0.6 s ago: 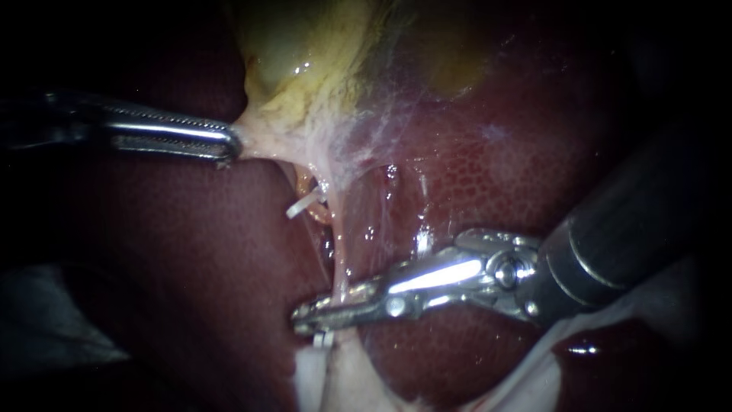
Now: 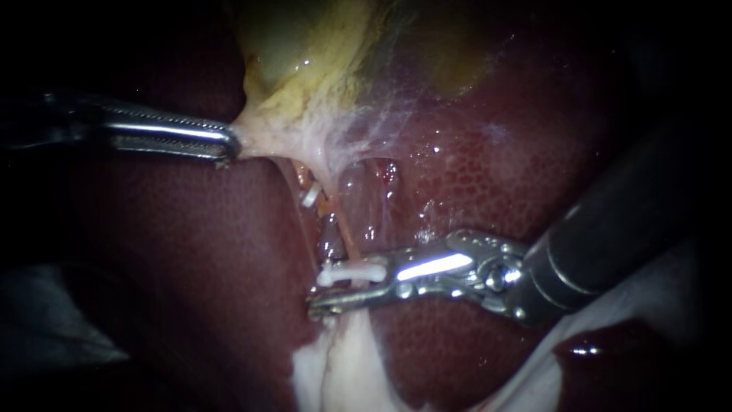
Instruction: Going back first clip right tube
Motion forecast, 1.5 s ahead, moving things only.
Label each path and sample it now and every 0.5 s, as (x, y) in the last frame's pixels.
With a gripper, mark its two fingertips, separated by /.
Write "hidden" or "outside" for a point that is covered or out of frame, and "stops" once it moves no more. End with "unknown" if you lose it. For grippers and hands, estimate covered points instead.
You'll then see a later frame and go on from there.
left gripper: (237, 137)/(233, 154) (233, 138)/(230, 154) (245, 141)/(241, 157) (252, 143)/(248, 159)
right gripper: (324, 269)/(310, 309) (376, 241)/(364, 300) (425, 213)/(419, 281) (454, 196)/(452, 270)

